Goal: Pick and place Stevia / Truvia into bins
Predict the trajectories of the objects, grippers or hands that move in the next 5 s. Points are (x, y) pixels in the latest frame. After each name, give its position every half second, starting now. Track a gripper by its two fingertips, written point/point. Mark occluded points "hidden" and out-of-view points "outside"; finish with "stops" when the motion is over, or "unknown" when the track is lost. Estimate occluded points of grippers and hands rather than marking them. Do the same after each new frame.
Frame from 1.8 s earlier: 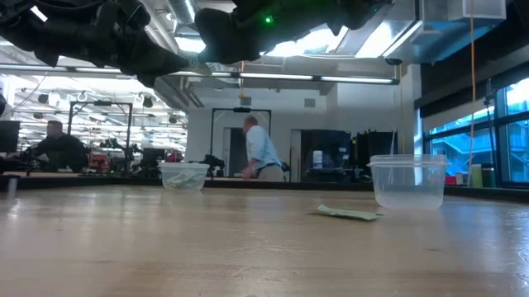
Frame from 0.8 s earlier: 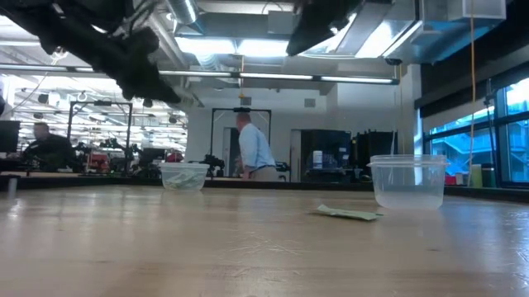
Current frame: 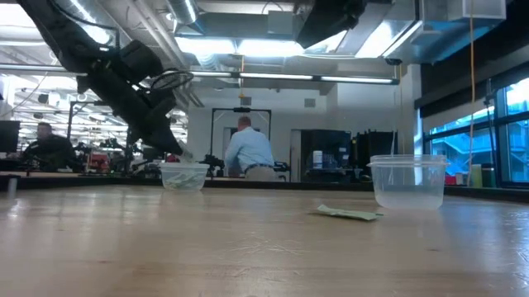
light green sweetener packet: (185, 153) (191, 163) (185, 176) stops
light green sweetener packet: (348, 214) (348, 214) (348, 214) (348, 214) (348, 214) (348, 214) (348, 214) (347, 213) (345, 213) (344, 210) (343, 203)
robot's left gripper: (180, 153)/(180, 153) (189, 154)/(190, 153) (176, 155)/(178, 154) (188, 103)/(189, 101) (189, 58)/(185, 53) (184, 52)/(179, 47) stops
robot's right gripper: (296, 44)/(300, 48) (298, 46)/(302, 50) (302, 50)/(306, 54) (309, 47)/(306, 55) (324, 68)/(318, 78) (328, 149)/(318, 153) (326, 199)/(316, 201) (329, 208)/(318, 210) (324, 209)/(319, 210) (321, 210)/(321, 211) (315, 187)/(315, 187)

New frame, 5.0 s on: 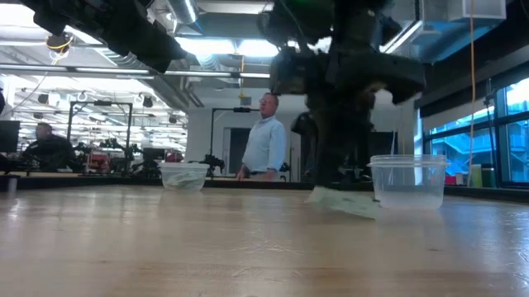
light green sweetener packet: (343, 202) (336, 210) (336, 210) (336, 210) (336, 210) (336, 210) (336, 210) (336, 210) (336, 208) (336, 202) (333, 182)
robot's left gripper: (185, 55)/(180, 51) (205, 62)/(201, 58) (210, 92)/(205, 87) (211, 91)/(207, 87) (211, 92)/(208, 88) (210, 95)/(206, 91) stops
robot's right gripper: (315, 183)/(315, 183) (258, 71)/(258, 71) (279, 44)/(279, 45) (332, 132)/(327, 137) (320, 156)/(306, 161) (326, 181)/(314, 186) (331, 190)/(323, 192) (333, 217)/(328, 213) (336, 218)/(334, 215) (338, 211)/(334, 209) (328, 195)/(324, 194)

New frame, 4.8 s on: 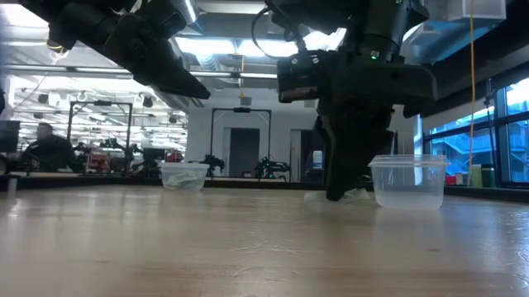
light green sweetener packet: (336, 196) (327, 161) (291, 105) (274, 93) (268, 89) (266, 90) (265, 91) (265, 91) (223, 98) (193, 137) (187, 152)
robot's left gripper: (209, 96)/(205, 92) (201, 105)/(195, 103) (226, 77)/(212, 91) (248, 85)/(238, 104) (255, 59)/(247, 80) (254, 71)/(244, 92) (250, 77)/(247, 84) (249, 81)/(249, 81) (220, 85)/(220, 85) (187, 130)/(187, 131) (183, 153)/(184, 154)
robot's right gripper: (329, 198)/(325, 197) (319, 162)/(315, 164) (282, 102)/(281, 108) (267, 87)/(265, 95) (258, 80)/(257, 88) (259, 80)/(257, 88) (259, 80)/(257, 88) (272, 79)/(268, 91) (328, 47)/(321, 63) (349, 25)/(342, 42) (353, 39)/(346, 55)

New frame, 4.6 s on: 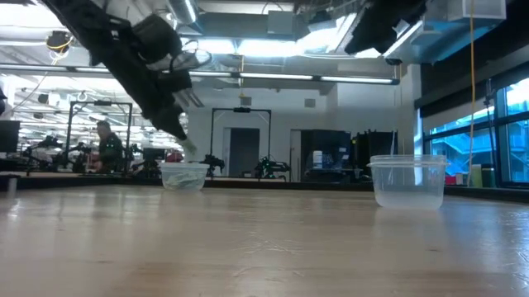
light green sweetener packet: (188, 147) (187, 154) (186, 160) stops
robot's left gripper: (184, 138)/(184, 138) (181, 154)/(182, 156) (184, 115)/(187, 118) (166, 61)/(167, 56) (140, 47)/(139, 40) (145, 71)/(145, 65) (147, 93)/(149, 89) stops
robot's right gripper: (352, 32)/(345, 49) (353, 39)/(346, 55) (356, 36)/(349, 51) (379, 15)/(368, 32) (414, 28)/(400, 44) (432, 40)/(416, 55) (436, 50)/(420, 65) stops

